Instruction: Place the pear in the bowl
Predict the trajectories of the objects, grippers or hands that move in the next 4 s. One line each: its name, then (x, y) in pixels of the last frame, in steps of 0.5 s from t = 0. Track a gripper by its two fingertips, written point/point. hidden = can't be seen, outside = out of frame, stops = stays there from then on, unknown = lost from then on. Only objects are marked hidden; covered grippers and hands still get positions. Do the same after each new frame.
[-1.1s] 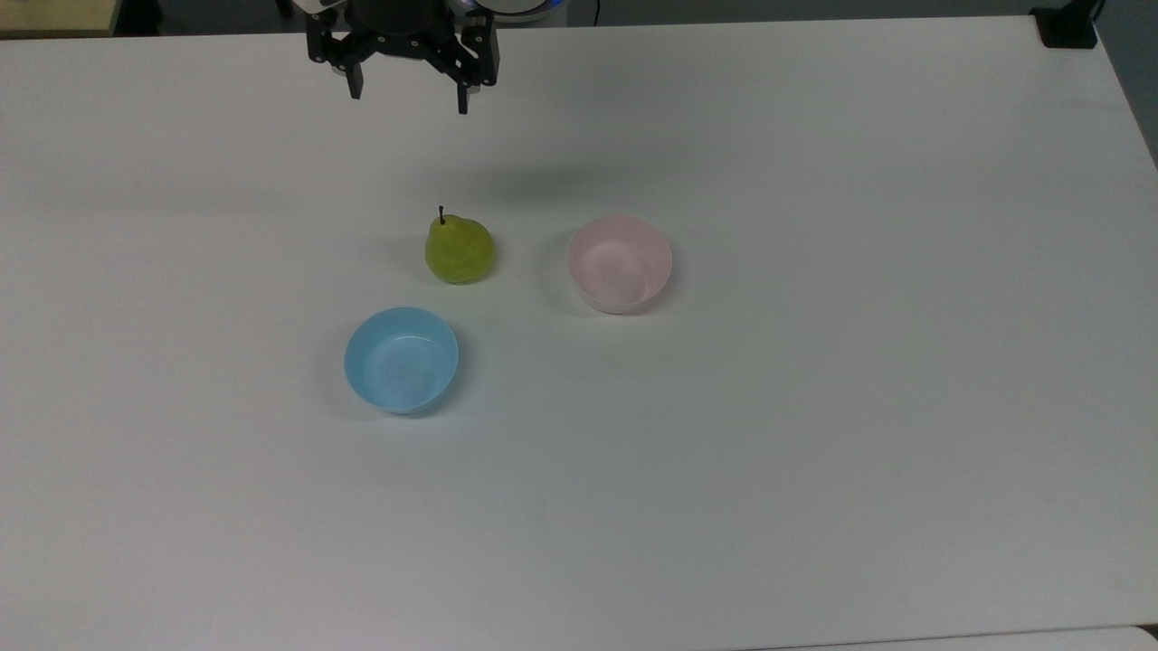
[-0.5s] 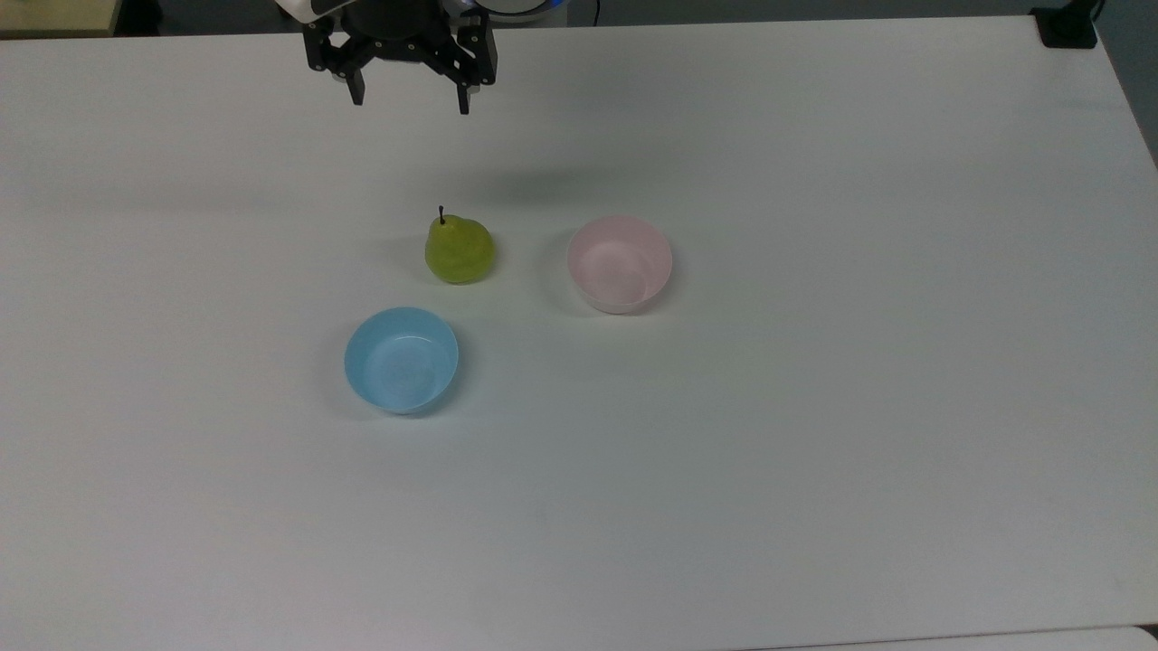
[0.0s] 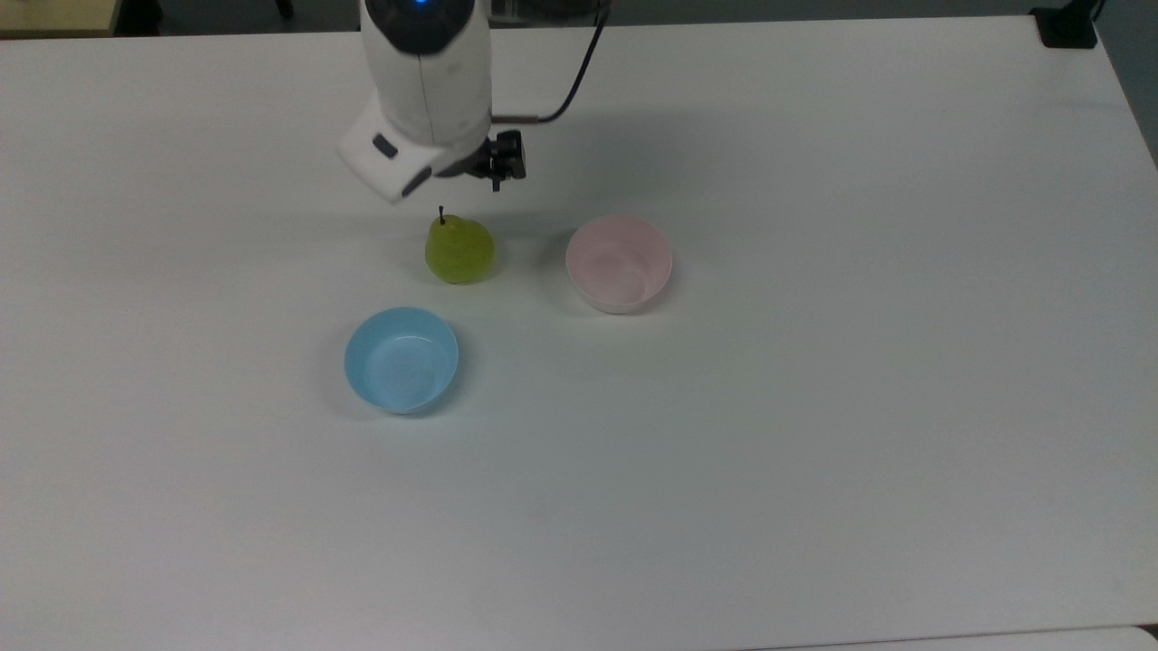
green pear: (460, 250) (460, 250) (467, 250) (431, 201) (414, 161) (532, 203) (626, 255) (626, 272) (626, 273)
gripper: (411, 184)/(494, 185) (422, 238)/(498, 235) (437, 250)/(501, 247) (397, 206)/(472, 205) (376, 164)/(458, 166) (518, 202)/(593, 192) (600, 270)/(665, 257) (594, 276)/(669, 261) (505, 180)/(593, 174)

